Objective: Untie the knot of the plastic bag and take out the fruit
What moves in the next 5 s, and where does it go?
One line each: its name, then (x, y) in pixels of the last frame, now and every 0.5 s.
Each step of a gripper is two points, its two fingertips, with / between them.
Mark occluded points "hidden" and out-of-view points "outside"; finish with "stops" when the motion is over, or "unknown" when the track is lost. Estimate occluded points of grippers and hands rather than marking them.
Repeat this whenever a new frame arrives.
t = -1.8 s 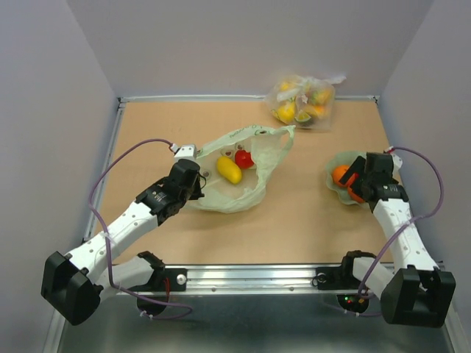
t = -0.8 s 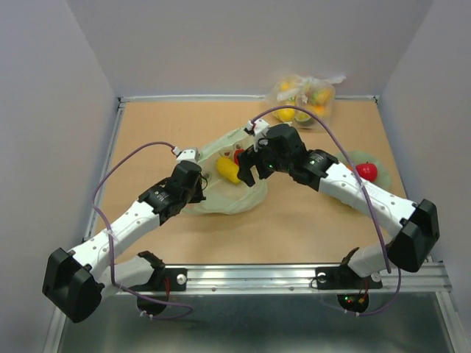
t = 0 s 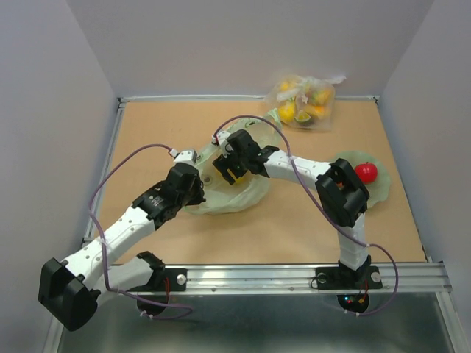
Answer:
yellow mango: (231, 172) (228, 171) (226, 165) (245, 154) hidden (386, 184) (381, 186) (376, 188) (376, 188) stops
robot's right gripper: (223, 178)/(235, 165) (220, 176)/(230, 165) (221, 172)/(231, 161) (241, 165)/(254, 155) (305, 157)/(324, 157) (378, 170)/(394, 180) (379, 179)/(393, 190) (370, 177)/(391, 193) (361, 146)/(384, 159) (248, 161)/(271, 148) (224, 176)/(243, 161)

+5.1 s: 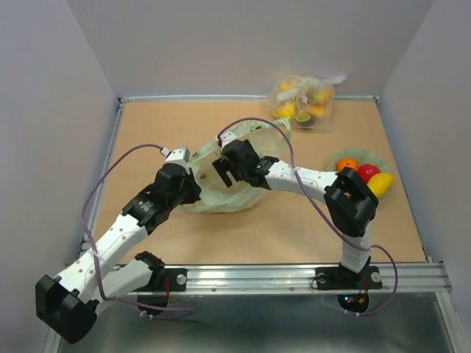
light green plastic bag: (234, 167) (231, 169) (230, 170) (233, 172) (227, 165) (218, 157) (219, 156) (220, 156) (217, 157) (207, 160) (195, 163)
red-orange apple: hidden (235, 165) (236, 165) (231, 157) (254, 157) (336, 151) hidden (360, 171) stops
robot's left gripper: (200, 189)/(200, 189) (201, 197)/(201, 197) (201, 199)/(201, 199) (198, 192)/(198, 192) (183, 182)/(183, 182) (175, 175)/(175, 175) (175, 172)/(175, 172) (176, 172)/(176, 172) (174, 173)/(174, 173) (164, 179)/(164, 179) (144, 183)/(164, 171)
robot's right gripper: (228, 174)/(248, 161) (228, 161)/(249, 151) (229, 164)/(247, 156) (219, 164)/(235, 152) (242, 164)/(259, 151) (326, 142)/(351, 144) (354, 162)/(376, 171) (355, 170)/(379, 180) (356, 158)/(381, 170) (377, 142)/(404, 157) (379, 147)/(409, 159)

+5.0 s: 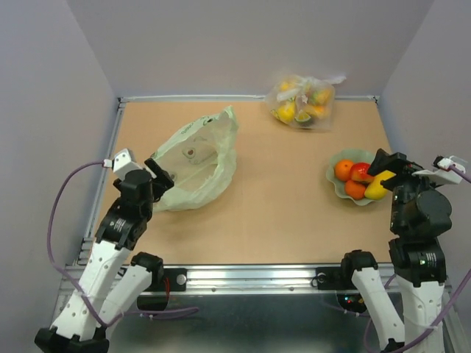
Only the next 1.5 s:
robot's left gripper: (146, 184)/(165, 172) (84, 197)/(101, 184) (78, 201)/(100, 187) (81, 201)/(103, 186)
robot's right gripper: (380, 147)/(410, 159) (388, 153)/(420, 164) (408, 177)/(441, 188) (400, 178)/(433, 188)

